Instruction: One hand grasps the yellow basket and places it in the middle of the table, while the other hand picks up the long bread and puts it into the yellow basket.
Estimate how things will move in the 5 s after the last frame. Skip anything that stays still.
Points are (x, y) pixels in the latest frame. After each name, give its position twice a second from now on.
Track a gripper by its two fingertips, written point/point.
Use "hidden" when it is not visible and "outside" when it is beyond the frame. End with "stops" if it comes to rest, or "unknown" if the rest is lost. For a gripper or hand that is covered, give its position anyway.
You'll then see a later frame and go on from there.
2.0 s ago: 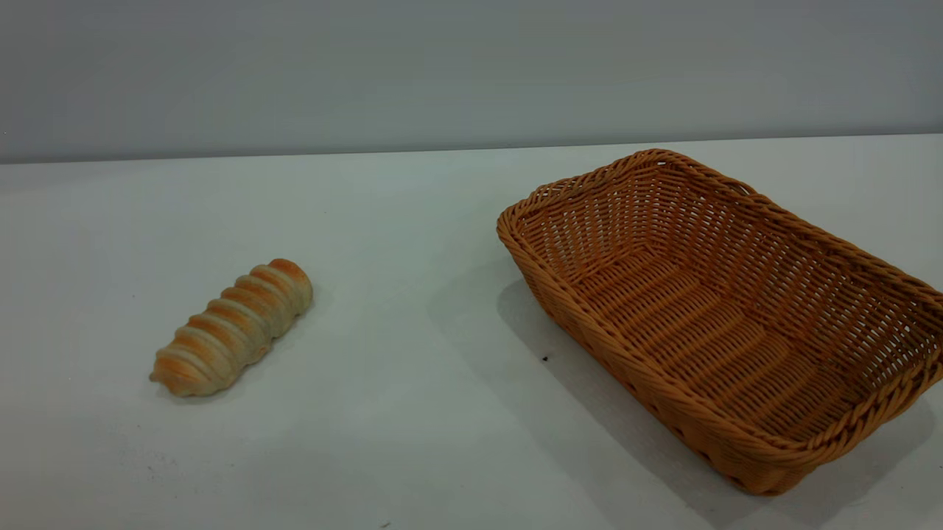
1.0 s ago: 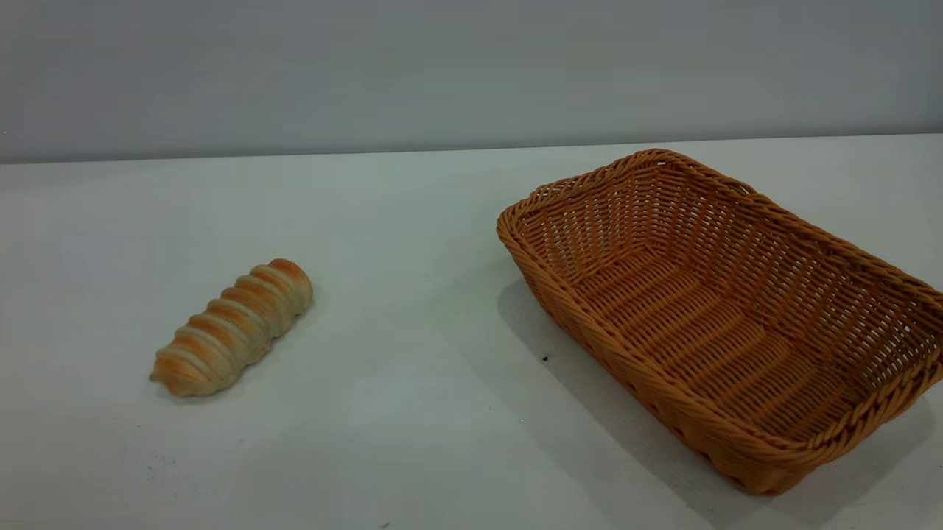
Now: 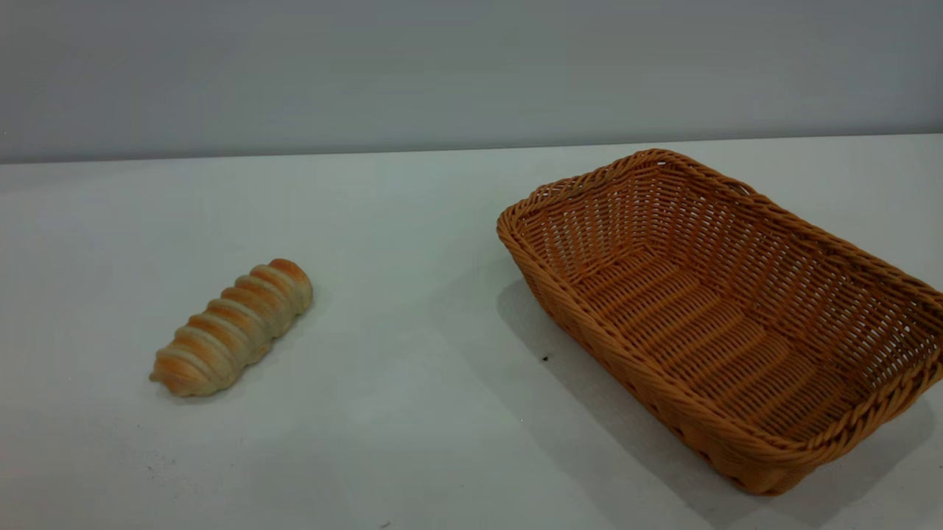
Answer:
woven wicker basket: (722, 317) (722, 317) (722, 317) (722, 317) (722, 317) (722, 317) (707, 326) (682, 344) (604, 349) (515, 350) (497, 350)
robot's right gripper: outside outside outside (927, 209)/outside (922, 302)/outside (883, 358)/outside (858, 407)/(928, 436) (872, 397)/(880, 400) (740, 332)/(747, 333) (665, 305)/(688, 308) (648, 297)/(719, 290)

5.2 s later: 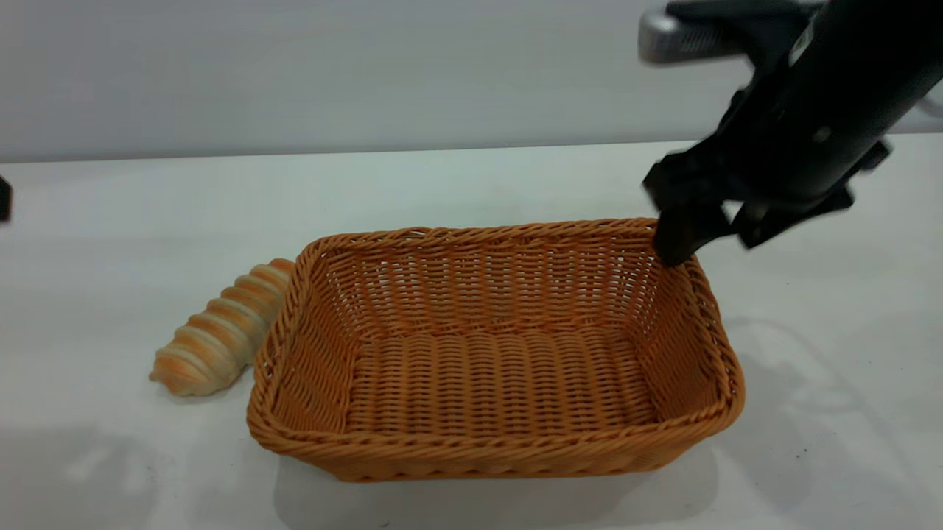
long ridged bread: (233, 327) (233, 327) (233, 327) (233, 327) (229, 322) (232, 233) (321, 161) (475, 278) (513, 399) stops
robot's left gripper: outside/(1, 202) (14, 250)/(93, 245) (139, 259)/(204, 261) (183, 326)/(239, 331) (207, 331)/(220, 332) (176, 245)/(181, 246) (298, 153)/(302, 153) (429, 258)/(438, 261) (415, 218)/(461, 236) (152, 16)/(206, 23) outside
robot's right gripper: (665, 253)/(734, 239) (748, 187)/(817, 166) (810, 106)/(887, 85) (890, 10)/outside (900, 11)/outside (901, 12)/outside (904, 11)/outside outside outside outside outside

